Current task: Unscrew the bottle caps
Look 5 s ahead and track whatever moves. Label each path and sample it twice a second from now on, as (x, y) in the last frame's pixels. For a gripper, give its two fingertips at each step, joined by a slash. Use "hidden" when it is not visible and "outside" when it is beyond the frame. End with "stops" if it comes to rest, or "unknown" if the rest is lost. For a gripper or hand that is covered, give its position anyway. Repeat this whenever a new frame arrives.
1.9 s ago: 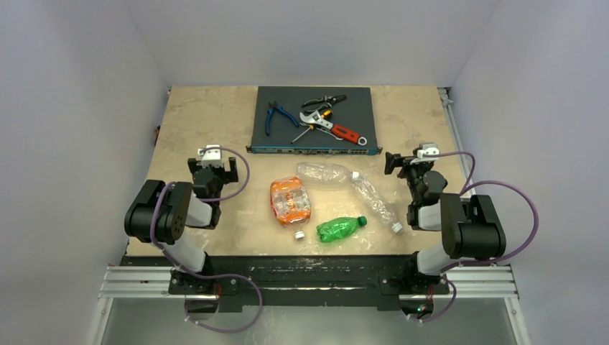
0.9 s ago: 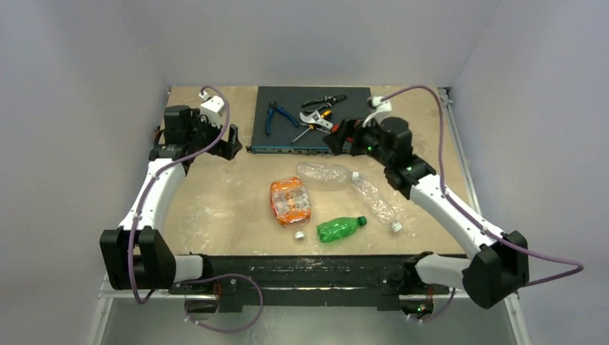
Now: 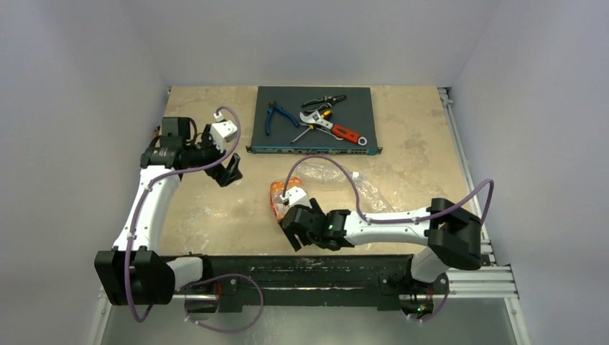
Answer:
orange-labelled plastic bottle: (289, 202) (290, 202) (286, 197) (256, 177) (242, 171) (240, 172) (240, 160) (246, 152) (246, 152) (248, 152) (254, 157)
robot's left gripper: (225, 155)/(242, 176) (225, 154)/(242, 176) (230, 156)/(241, 184) (233, 154)/(234, 188) (242, 168)/(236, 194) (238, 162)/(238, 175) (236, 155)/(239, 166) (241, 149)/(248, 159) (242, 148)/(249, 158) (243, 149)/(250, 158) (259, 155)/(262, 166)
robot's right gripper: (293, 238)/(312, 224) (294, 241)/(306, 233) (293, 232)/(301, 226) (266, 190)/(274, 183) (263, 198)/(270, 191) (264, 200)/(270, 193) (253, 175)/(274, 158) (252, 129)/(270, 122) (244, 121)/(257, 117) (245, 118)/(254, 115) (257, 125)/(263, 120)

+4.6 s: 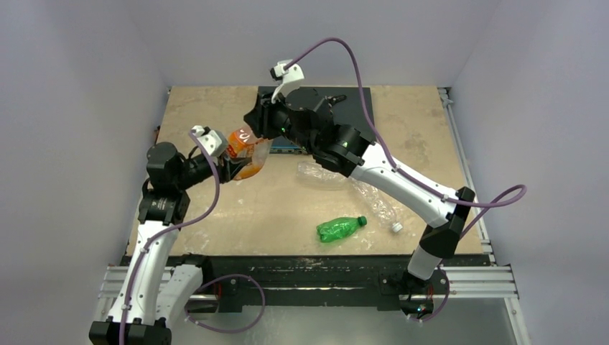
orange-labelled plastic bottle: (248, 152) (255, 158) (261, 164) (250, 147) (245, 141) (248, 144) (251, 147) (258, 152) (263, 166) (256, 149) (251, 141)
white bottle cap: hidden hidden hidden hidden (251, 104) (252, 105) hidden hidden (275, 132) (265, 112) hidden
robot's left gripper: (243, 148)/(250, 157) (261, 158)/(263, 169) (263, 168)/(263, 180) (243, 141)/(251, 151) (241, 137)/(249, 146) (246, 144)/(253, 153) (247, 146)/(254, 154) (255, 151)/(261, 160) (264, 167)/(263, 180) (252, 145)/(258, 155) (245, 136)/(253, 145)
robot's right gripper: (245, 117)/(254, 114) (259, 131)/(265, 124) (255, 144)/(262, 125) (252, 113)/(279, 101) (244, 107)/(266, 99) (245, 106)/(256, 101) (246, 107)/(255, 103) (249, 113)/(257, 108) (264, 140)/(266, 130) (259, 106)/(280, 94) (249, 109)/(268, 101)

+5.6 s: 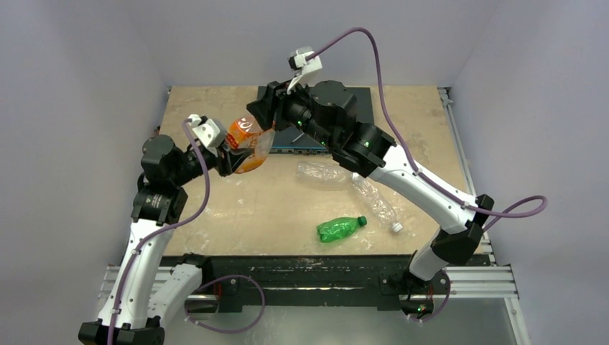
orange-labelled plastic bottle: (250, 141) (255, 146) (259, 155) (263, 169) (259, 161) (255, 153) (254, 150) stops
white bottle cap: hidden hidden (267, 119) (272, 137) (269, 127) (265, 116) (262, 114) hidden hidden hidden hidden
robot's left gripper: (245, 139)/(253, 148) (245, 140)/(253, 149) (262, 154)/(265, 165) (262, 166)/(262, 179) (255, 146)/(259, 157) (249, 133)/(264, 164) (259, 137)/(264, 149) stops
robot's right gripper: (248, 105)/(263, 99) (250, 105)/(259, 102) (265, 126)/(270, 118) (273, 143)/(274, 131) (248, 118)/(266, 103) (249, 114)/(257, 108) (244, 120)/(252, 113) (240, 113)/(250, 107) (237, 110)/(253, 101) (242, 107)/(251, 102) (245, 106)/(254, 101)

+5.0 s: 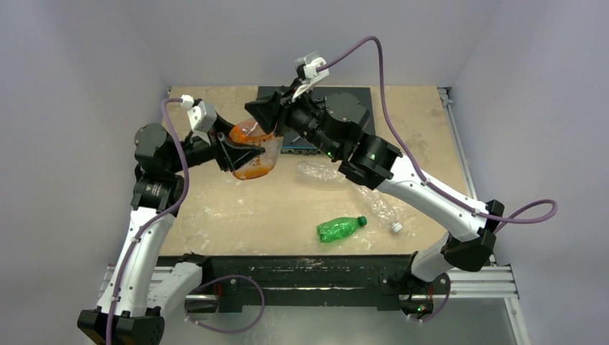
orange-labelled plastic bottle: (256, 148) (262, 157) (265, 162) (263, 154) (257, 140) (256, 139) (257, 140) (265, 153) (267, 164) (263, 152) (251, 135)
robot's left gripper: (259, 136)/(264, 147) (267, 145)/(266, 158) (272, 162)/(268, 176) (269, 138)/(272, 151) (260, 127)/(267, 139) (259, 127)/(267, 139) (259, 127)/(267, 139) (270, 140)/(273, 154) (274, 160)/(271, 175) (268, 137)/(272, 151) (253, 122)/(262, 133)
robot's right gripper: (245, 106)/(254, 101) (253, 117)/(258, 107) (263, 146)/(260, 132) (251, 109)/(269, 82) (245, 102)/(265, 91) (252, 96)/(262, 90) (252, 97)/(261, 92) (259, 116)/(265, 107) (266, 142)/(265, 129) (264, 102)/(285, 78) (245, 97)/(267, 85)

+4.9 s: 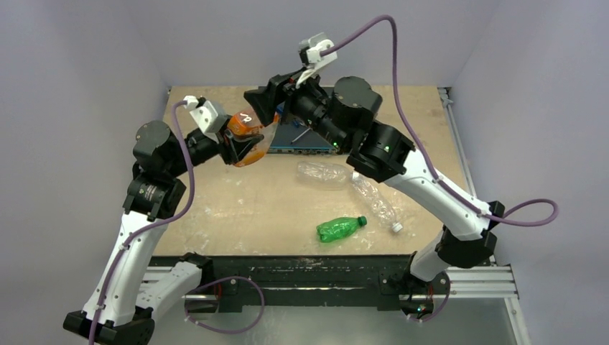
orange-labelled plastic bottle: (252, 135) (249, 135) (259, 147) (267, 165) (266, 154) (258, 141) (255, 138) (256, 141) (262, 147) (267, 165) (265, 148)
robot's left gripper: (254, 122)/(263, 134) (252, 121)/(261, 133) (263, 132)/(269, 144) (275, 156)/(272, 170) (273, 142)/(274, 156) (260, 125)/(267, 137) (258, 125)/(266, 137) (257, 125)/(265, 137) (264, 132)/(270, 145) (275, 157)/(273, 171) (272, 136)/(275, 147)
robot's right gripper: (246, 92)/(270, 79) (249, 95)/(259, 90) (255, 107)/(263, 99) (267, 143)/(266, 129) (263, 129)/(274, 94) (235, 99)/(263, 81) (242, 95)/(264, 82) (248, 96)/(257, 91) (252, 107)/(259, 99) (265, 142)/(263, 130) (267, 105)/(284, 80)

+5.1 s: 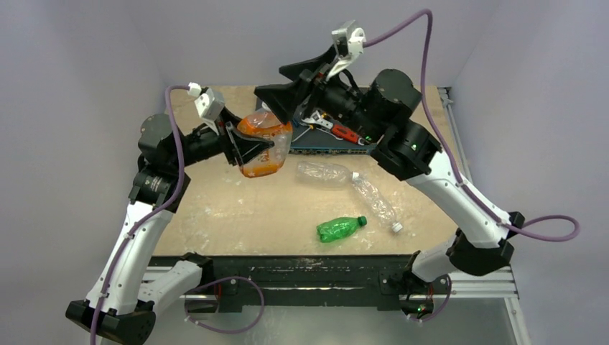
orange-labelled plastic bottle: (265, 142) (259, 139) (256, 140) (263, 148) (269, 154) (265, 146) (257, 136) (255, 134) (258, 139) (264, 151) (267, 160)
white bottle cap: (267, 105) hidden hidden (277, 119) (276, 117) (272, 110) hidden hidden hidden hidden (280, 141)
robot's left gripper: (268, 131)/(273, 141) (262, 126)/(269, 136) (258, 125)/(266, 136) (266, 134)/(271, 147) (275, 157)/(273, 171) (269, 136)/(274, 149) (259, 124)/(267, 135) (257, 122)/(265, 133) (256, 122)/(265, 133) (273, 144)/(275, 158) (276, 154)/(275, 167)
robot's right gripper: (255, 89)/(278, 69) (248, 94)/(267, 85) (250, 92)/(258, 88) (257, 106)/(264, 100) (264, 146)/(261, 134) (266, 103)/(283, 76) (246, 91)/(269, 79) (250, 90)/(265, 83) (250, 92)/(259, 87) (265, 121)/(268, 110) (268, 125)/(269, 113)

